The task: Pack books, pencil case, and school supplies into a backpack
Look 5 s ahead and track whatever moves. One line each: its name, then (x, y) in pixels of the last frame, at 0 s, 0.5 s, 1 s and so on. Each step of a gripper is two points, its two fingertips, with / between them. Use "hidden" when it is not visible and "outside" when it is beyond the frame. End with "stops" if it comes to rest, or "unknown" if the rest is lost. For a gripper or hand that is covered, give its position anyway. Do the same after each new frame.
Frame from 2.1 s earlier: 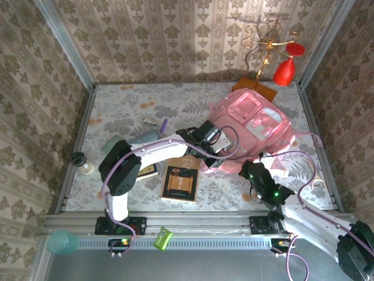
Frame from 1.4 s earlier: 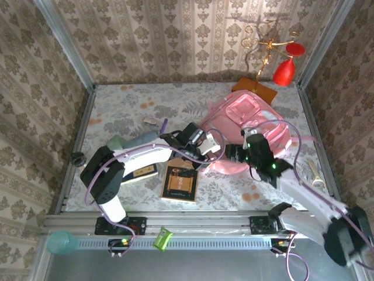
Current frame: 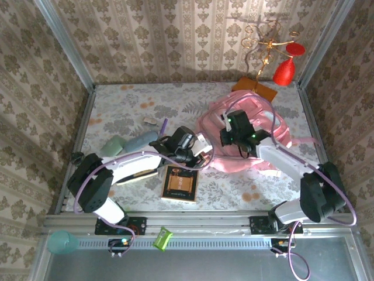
pink backpack: (244, 131) (245, 133) (245, 135) (243, 137) stops
left gripper: (203, 162)/(202, 164) (200, 158)/(198, 160) (198, 155)/(196, 157) (197, 155)/(195, 156) (197, 155)/(195, 156) (197, 155)/(195, 157) (197, 155)/(195, 157) (196, 156)/(195, 157) (196, 156)/(194, 158) (196, 157)/(194, 158) (194, 154)/(189, 159)
right gripper: (221, 140)/(223, 145) (223, 140)/(224, 144) (219, 139)/(222, 146) (210, 146)/(214, 155) (206, 153)/(210, 159) (205, 152)/(208, 157) (214, 152)/(217, 156) (219, 159)/(222, 166) (211, 159)/(215, 167) (206, 159)/(210, 166) (207, 161)/(210, 166)

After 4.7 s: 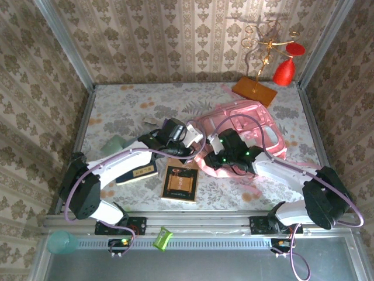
left gripper: (196, 157)/(194, 159) (193, 152)/(186, 160) (192, 143)/(182, 154) (192, 140)/(183, 151) (191, 141)/(182, 152) (191, 141)/(181, 153) (189, 140)/(180, 151) (186, 136)/(180, 146) (183, 132)/(179, 142) (181, 139)/(178, 149) (180, 147)/(176, 158)
right gripper: (205, 159)/(208, 165) (209, 162)/(212, 167) (222, 163)/(224, 171) (233, 159)/(234, 170) (228, 159)/(231, 170) (224, 159)/(228, 170) (218, 160)/(222, 170) (210, 161)/(213, 169) (202, 163)/(205, 168) (202, 156)/(204, 160) (203, 147)/(205, 150)

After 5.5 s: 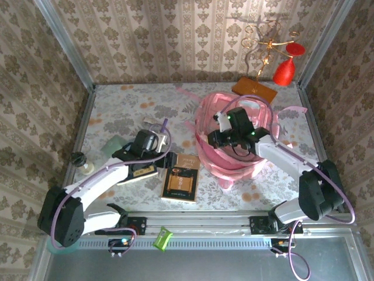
brown and black book: (181, 177) (181, 177) (187, 175) (186, 171) (176, 164) (177, 160) (183, 159) (178, 159) (177, 161) (177, 164) (177, 167)
left gripper: (178, 156)/(175, 168) (180, 171)/(177, 181) (182, 175)/(178, 184) (179, 169)/(176, 176) (174, 158)/(173, 163) (177, 149)/(176, 154) (181, 148)/(179, 153) (178, 146)/(177, 152) (176, 151)/(175, 157) (175, 159)/(174, 166) (174, 168)/(172, 174)
right gripper: (205, 138)/(206, 141) (204, 132)/(205, 135) (203, 131)/(204, 134) (203, 133)/(204, 136) (204, 129)/(205, 132) (206, 123)/(207, 128) (204, 126)/(205, 135) (192, 150)/(194, 160) (186, 161)/(188, 170) (184, 162)/(186, 171) (181, 164)/(183, 171)

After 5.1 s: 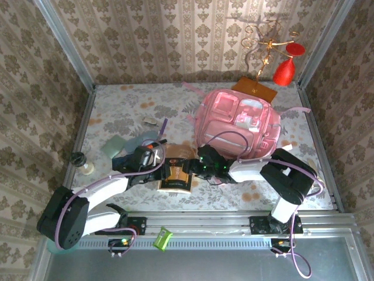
brown and black book: (177, 168) (176, 166) (199, 144) (239, 108) (243, 121) (243, 125) (243, 133) (224, 163) (224, 160) (230, 147) (232, 136)
left gripper: (174, 170)/(172, 176) (172, 170)/(169, 178) (180, 159)/(177, 169) (196, 140)/(193, 150) (206, 150)/(200, 155) (203, 156)/(199, 159) (204, 147)/(202, 148) (200, 123)/(198, 125) (202, 118)/(200, 121) (206, 119)/(204, 122) (208, 120)/(207, 122)
right gripper: (181, 164)/(183, 172) (181, 164)/(184, 170) (206, 145)/(208, 149) (245, 111)/(247, 116) (248, 120)/(250, 124) (248, 124)/(250, 128) (248, 130)/(250, 134) (229, 156)/(232, 160) (230, 156)/(233, 159) (237, 147)/(240, 151) (239, 138)/(241, 143)

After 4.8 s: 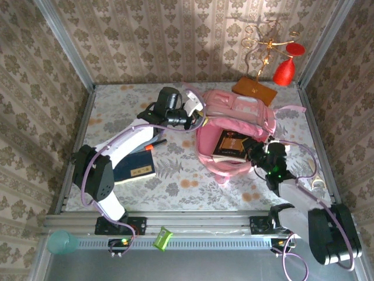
pink backpack: (235, 132) (234, 131) (234, 131) (230, 131) (223, 131) stops
brown and black book: (233, 139) (229, 130) (228, 128) (229, 132) hidden hidden hidden hidden hidden hidden hidden
dark blue book: (134, 167) (134, 167) (134, 167) (134, 167) (134, 167) (134, 167) (134, 167) (137, 168) (162, 167) (182, 149) (186, 147)
left gripper: (208, 120)/(206, 122) (209, 120)/(207, 122) (209, 120)/(207, 123) (200, 125)/(200, 131) (176, 136)/(180, 149) (138, 148)/(138, 160) (126, 157)/(124, 166) (130, 159)/(126, 167) (134, 149)/(132, 159) (159, 131)/(176, 142) (186, 140)/(181, 145)
right gripper: (241, 142)/(244, 146) (235, 133)/(237, 137) (234, 128)/(236, 134) (233, 132)/(236, 142) (216, 141)/(217, 152) (166, 150)/(168, 160) (145, 154)/(148, 163) (148, 154)/(151, 160) (170, 152)/(173, 155) (189, 135)/(193, 138) (193, 133)/(198, 136)

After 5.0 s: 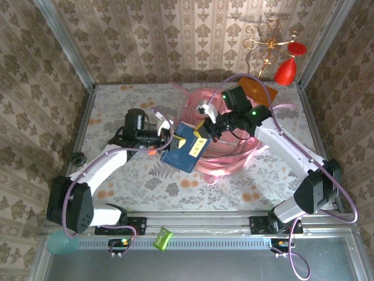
dark blue book: (186, 147) (189, 126) (194, 116) (214, 115) (243, 114) (245, 122) (244, 127) (244, 131) (244, 135) stops
left gripper: (186, 140)/(181, 145) (186, 119)/(183, 123) (190, 109)/(186, 114) (196, 126)/(191, 130) (203, 155)/(197, 159) (205, 152)/(201, 155) (207, 148)/(203, 150) (205, 145)/(201, 148) (202, 143)/(197, 147) (204, 140)/(199, 144) (206, 143)/(202, 146)
right gripper: (193, 133)/(198, 136) (194, 133)/(206, 127) (198, 127)/(206, 125) (216, 122)/(220, 125) (243, 121)/(246, 124) (244, 128)/(247, 131) (245, 133)/(248, 136) (245, 137)/(248, 140) (244, 141)/(248, 144) stops

